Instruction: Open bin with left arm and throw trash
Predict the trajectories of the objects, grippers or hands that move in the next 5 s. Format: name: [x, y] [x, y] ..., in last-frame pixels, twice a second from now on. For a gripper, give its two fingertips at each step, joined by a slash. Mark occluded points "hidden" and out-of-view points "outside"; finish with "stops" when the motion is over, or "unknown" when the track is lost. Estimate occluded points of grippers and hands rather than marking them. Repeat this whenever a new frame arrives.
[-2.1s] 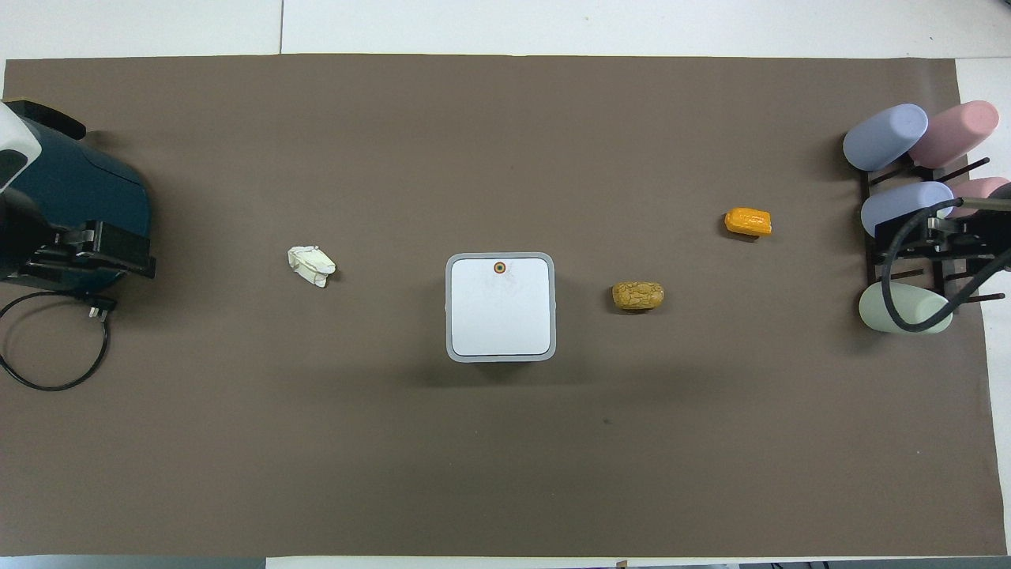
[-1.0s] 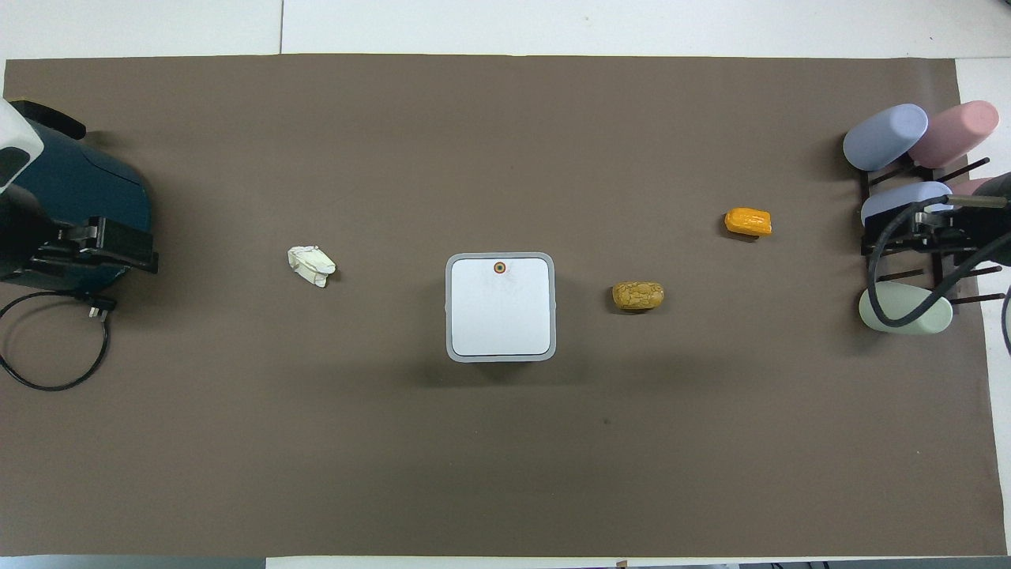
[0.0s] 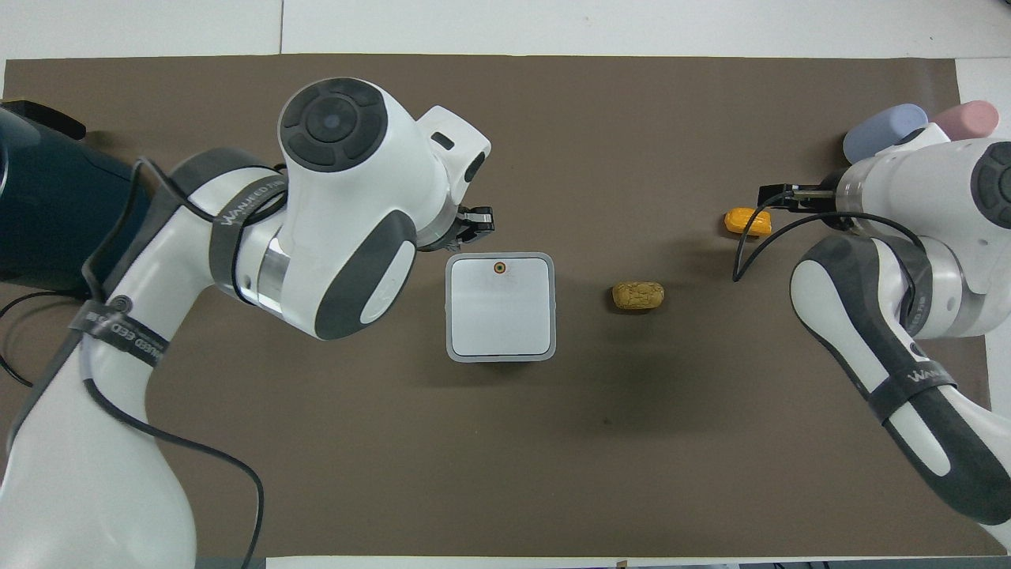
white bin lid: [501, 308] [501, 308] [501, 308] [501, 308] [501, 308] [501, 308] [501, 341] stops
orange food piece: [747, 223] [747, 223] [747, 223] [746, 221] [728, 210] [685, 224] [603, 241] [520, 270] [480, 303] [474, 321] [475, 319]
robot's left gripper: [456, 240]/[455, 240] [487, 242]/[486, 242] [495, 255]/[494, 255] [500, 262]/[500, 262] [501, 263]/[500, 263] [491, 266]/[490, 266] [373, 251]/[372, 251] [300, 258]/[258, 255] [317, 272]/[257, 275] [325, 245]/[276, 273] [327, 248]/[289, 278]
robot's right gripper: [825, 205]/[764, 200] [788, 212]/[733, 209] [770, 221]/[717, 219] [761, 220]/[723, 218] [742, 208]/[702, 206] [707, 225]/[663, 219] [623, 251]/[580, 239] [536, 283]/[493, 273] [512, 302]/[464, 294] [530, 295]/[466, 284] [632, 247]/[570, 244]

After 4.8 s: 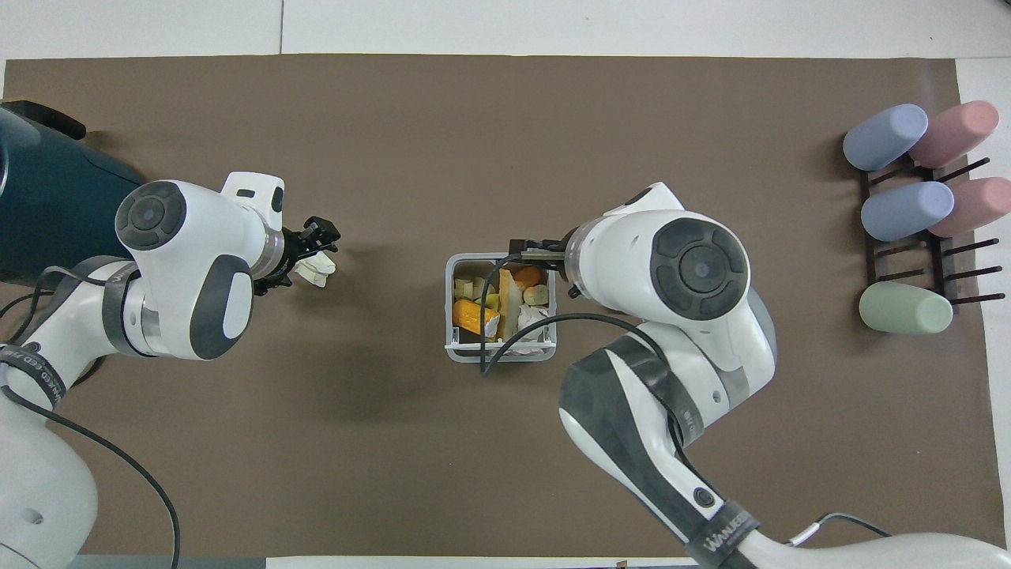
crumpled white paper: [311, 266] [311, 267] [315, 254] [359, 208] [453, 251] [480, 294] hidden hidden [471, 286] stops
yellow-brown food piece: hidden [638, 296] [638, 296] [638, 296] [638, 296] [638, 294] [639, 271] [619, 243] [561, 233] [522, 257] [513, 281]
robot's left gripper: [328, 242]/[285, 274] [318, 259]/[304, 271] [311, 251]/[309, 252] [358, 199]/[356, 201] [455, 242]/[452, 243] [482, 287]/[479, 287] [495, 304]/[488, 304] [516, 298]/[458, 300] [446, 245]/[380, 257] [237, 215]/[162, 225] [176, 258]/[87, 263]
robot's right gripper: [586, 261]/[522, 254] [668, 254]/[609, 257] [666, 270]/[611, 277] [667, 284]/[613, 292] [667, 286]/[613, 294] [661, 290]/[619, 297] [665, 258]/[621, 263] [651, 237]/[602, 232] [583, 234]/[539, 214] [537, 263]/[492, 245] [536, 291]/[486, 274]

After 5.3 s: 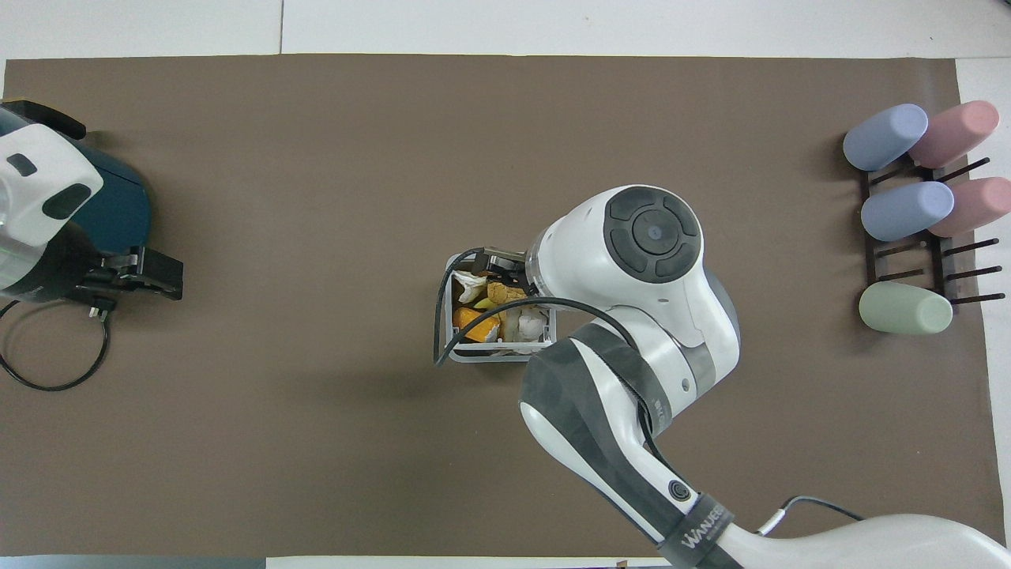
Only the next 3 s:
robot's left gripper: [172, 288]/[86, 293] [138, 258]/[52, 266] [158, 263]/[72, 266] stops
robot's right gripper: [555, 294]/[493, 276] [622, 249]/[556, 236] [666, 219]/[599, 213] [801, 195]/[729, 195] [916, 204]/[834, 206] [984, 263]/[898, 264] [988, 281]/[900, 283]

